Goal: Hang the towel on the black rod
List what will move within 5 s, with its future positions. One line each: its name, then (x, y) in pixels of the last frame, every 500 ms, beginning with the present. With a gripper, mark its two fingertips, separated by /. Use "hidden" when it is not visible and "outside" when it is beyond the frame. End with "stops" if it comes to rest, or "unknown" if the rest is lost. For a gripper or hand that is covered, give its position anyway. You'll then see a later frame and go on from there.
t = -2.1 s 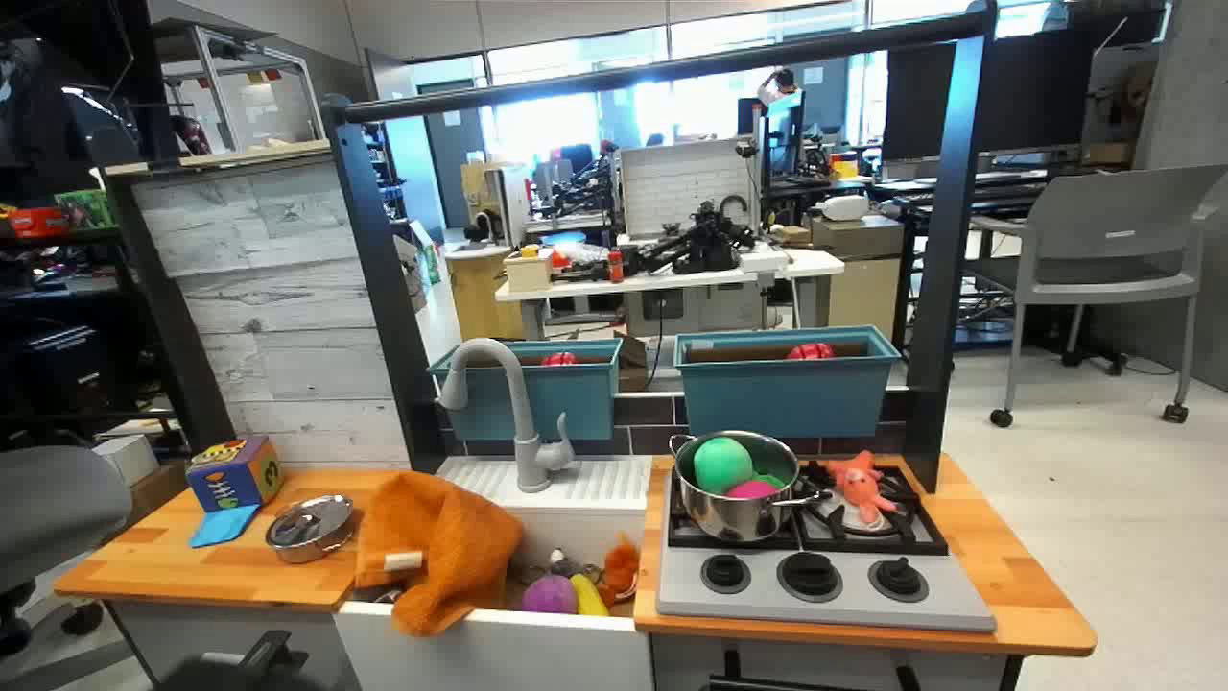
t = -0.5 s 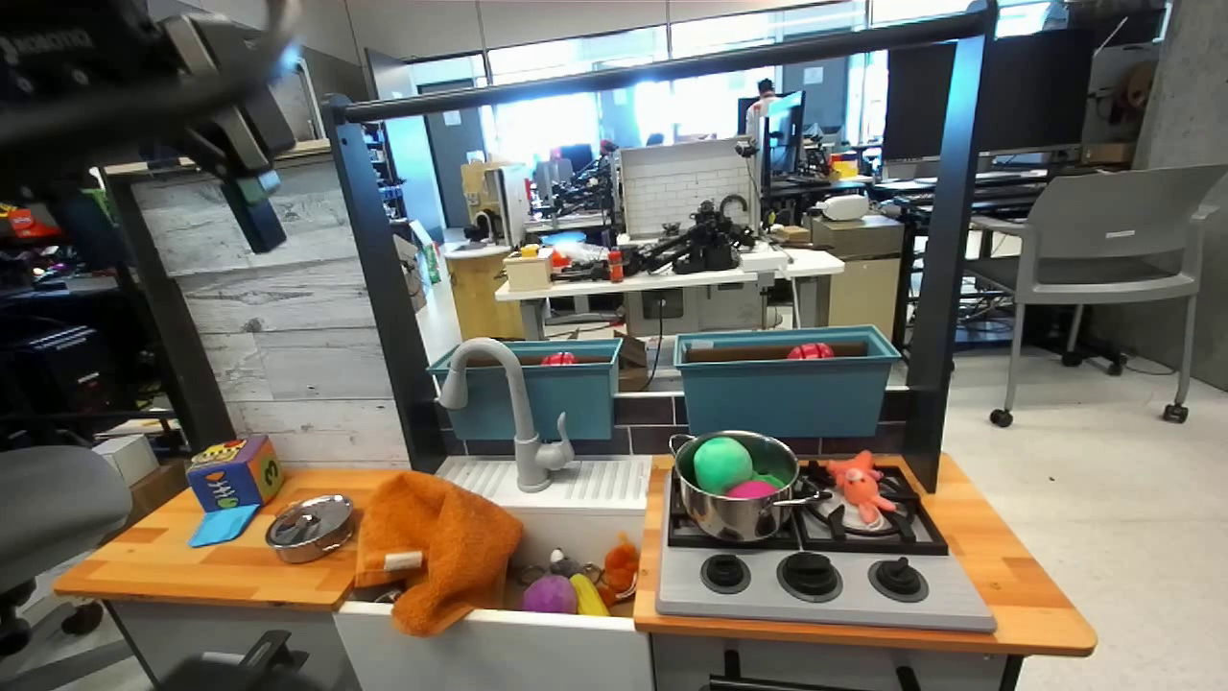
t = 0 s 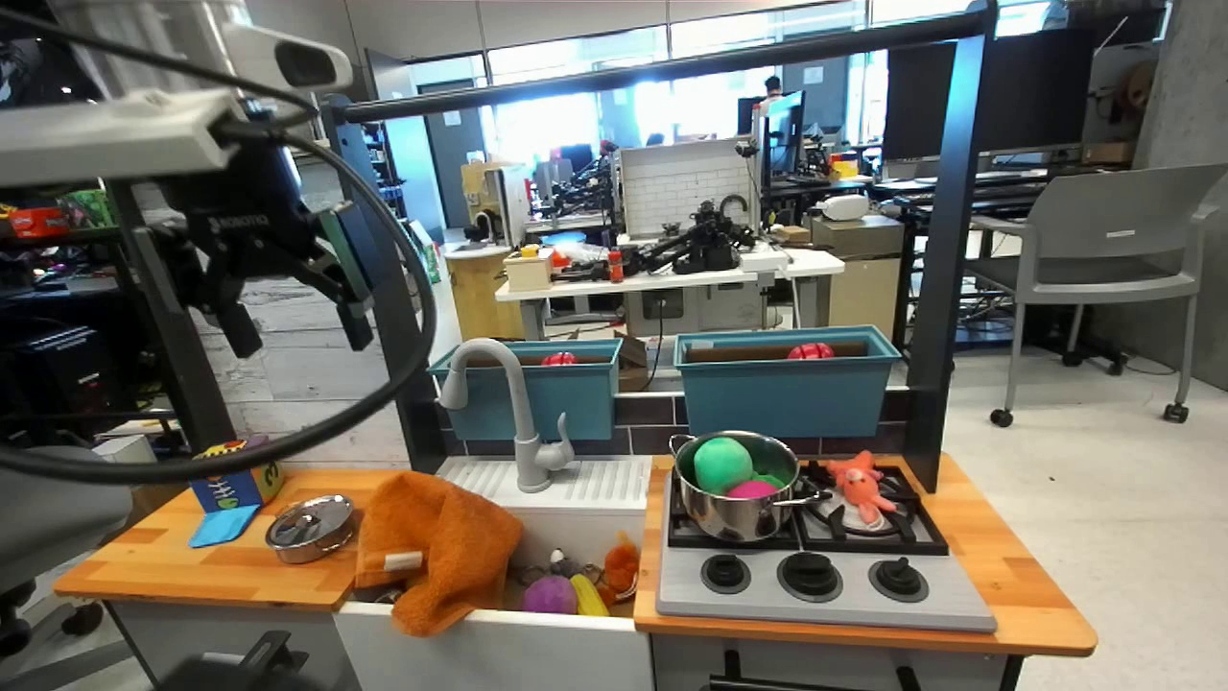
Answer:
orange towel: (438, 549) (438, 549) (438, 549) (438, 549) (438, 549) (441, 548) (443, 547) (467, 482) (490, 417) (510, 294) (530, 162)
gripper: (361, 344)/(257, 353) (455, 418)/(377, 424) (482, 460)/(412, 463) (493, 478)/(426, 479) (500, 497)/(435, 499) (493, 528)/(444, 531) (490, 523)/(478, 524) (494, 482)/(490, 482) (503, 352)/(500, 352) (509, 225)/(505, 225) (518, 89)/(515, 87)

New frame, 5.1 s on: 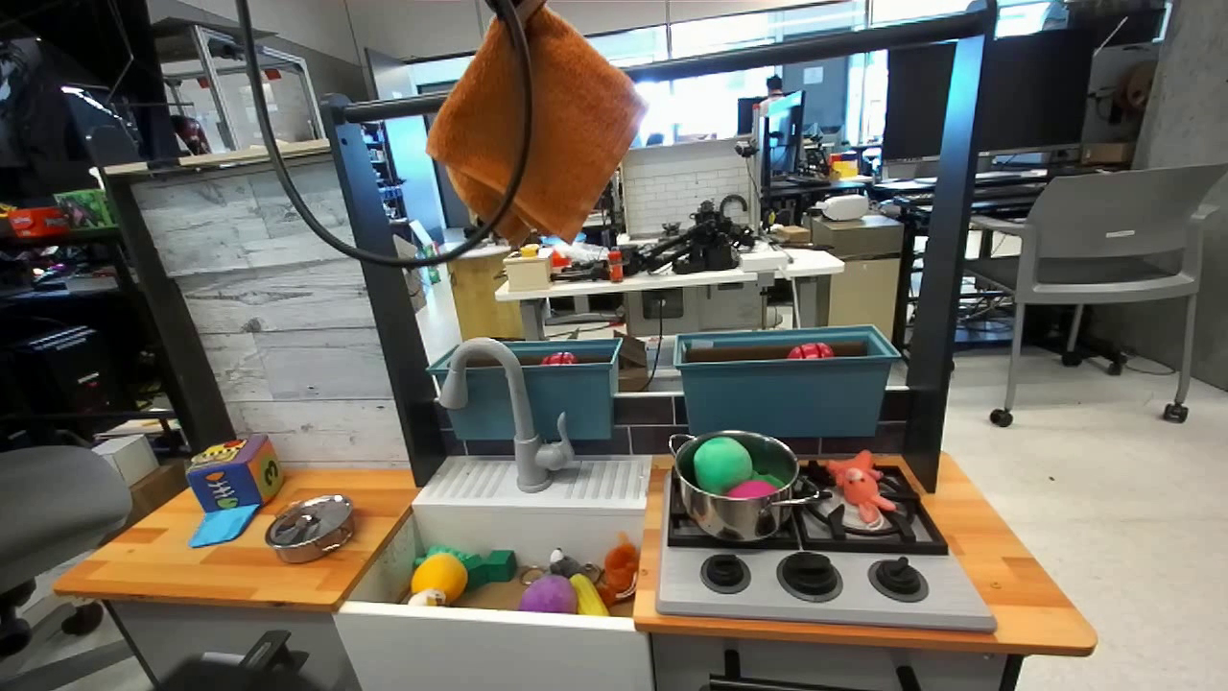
orange towel: (535, 127) hidden hidden (543, 22) (551, 51) (551, 14) (546, 20) (551, 27) (548, 21) (543, 10) (556, 40)
gripper: (520, 45)/(517, 43) outside outside outside outside outside outside outside outside outside outside

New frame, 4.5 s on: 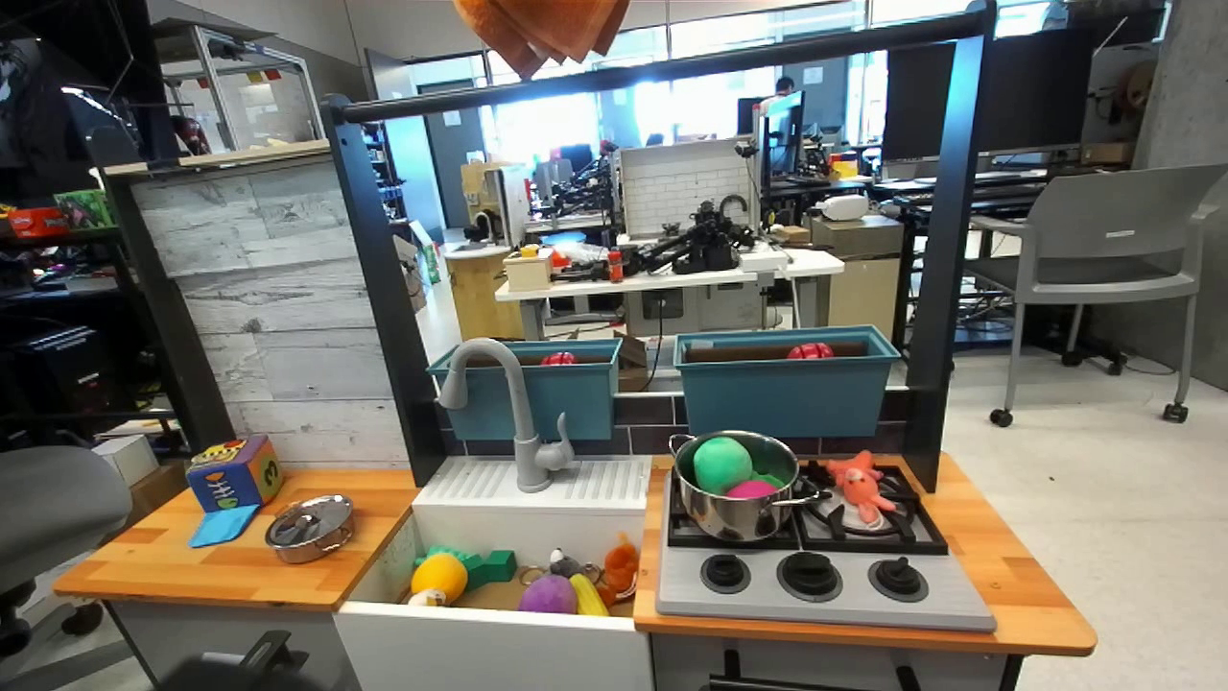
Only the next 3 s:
orange towel: (543, 10) (557, 42) (572, 75) (586, 109) (590, 127) stops
gripper: outside outside outside (544, 52)/(541, 52) (538, 79)/(535, 79) (547, 89)/(530, 92) (566, 124)/(505, 130)

